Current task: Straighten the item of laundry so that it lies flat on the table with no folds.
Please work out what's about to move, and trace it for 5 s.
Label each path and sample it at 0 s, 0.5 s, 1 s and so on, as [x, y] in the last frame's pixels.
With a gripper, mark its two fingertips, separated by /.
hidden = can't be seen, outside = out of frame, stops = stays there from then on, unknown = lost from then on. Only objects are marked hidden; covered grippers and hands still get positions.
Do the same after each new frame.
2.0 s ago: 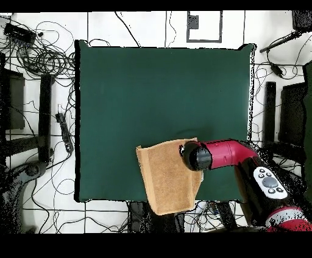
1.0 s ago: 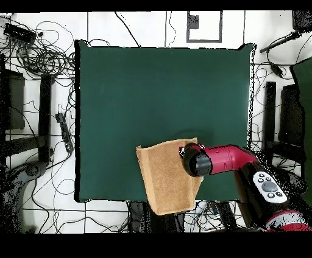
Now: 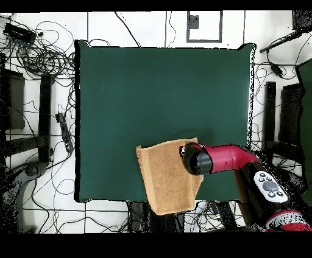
tan towel: [170, 175] [172, 174] [176, 168] [182, 160] [186, 153] [189, 150] [191, 146] [192, 144] [192, 143] [193, 143] [194, 141]
gripper: [190, 147]/[190, 147] [193, 145]/[193, 145] [199, 140]/[199, 140] [206, 130]/[206, 130] [211, 124]/[211, 124] [214, 120]/[214, 120] [217, 116]/[217, 116] [218, 114]/[218, 115] [218, 115]/[218, 115] [219, 113]/[219, 113] [220, 112]/[220, 112]

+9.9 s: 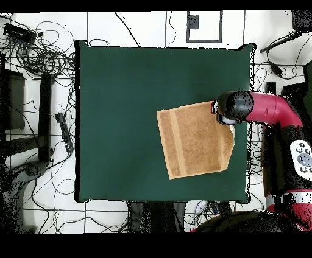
gripper: [222, 109]/[222, 109] [218, 108]/[227, 109] [218, 108]/[227, 109] [218, 108]/[227, 109] [211, 105]/[220, 106] [211, 104]/[220, 105] [211, 104]/[220, 105] [211, 104]/[220, 105] [211, 104]/[220, 105] [209, 107]/[218, 107] [204, 112]/[213, 112]

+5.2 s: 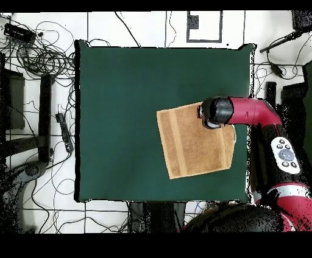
gripper: [203, 112]/[213, 113] [201, 112]/[210, 113] [201, 111]/[210, 112] [201, 111]/[210, 112] [201, 111]/[210, 112] [199, 113]/[208, 114] [196, 112]/[206, 113] [192, 108]/[202, 108] [186, 108]/[197, 108] [181, 107]/[191, 107] [169, 107]/[180, 106]

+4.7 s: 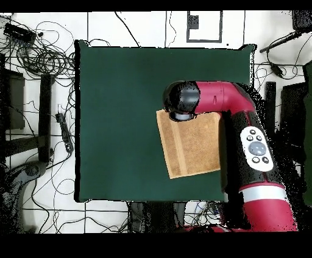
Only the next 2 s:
gripper: [174, 107]/[185, 106] [166, 107]/[177, 106] [169, 106]/[179, 106] [173, 106]/[183, 106] [169, 106]/[178, 106]

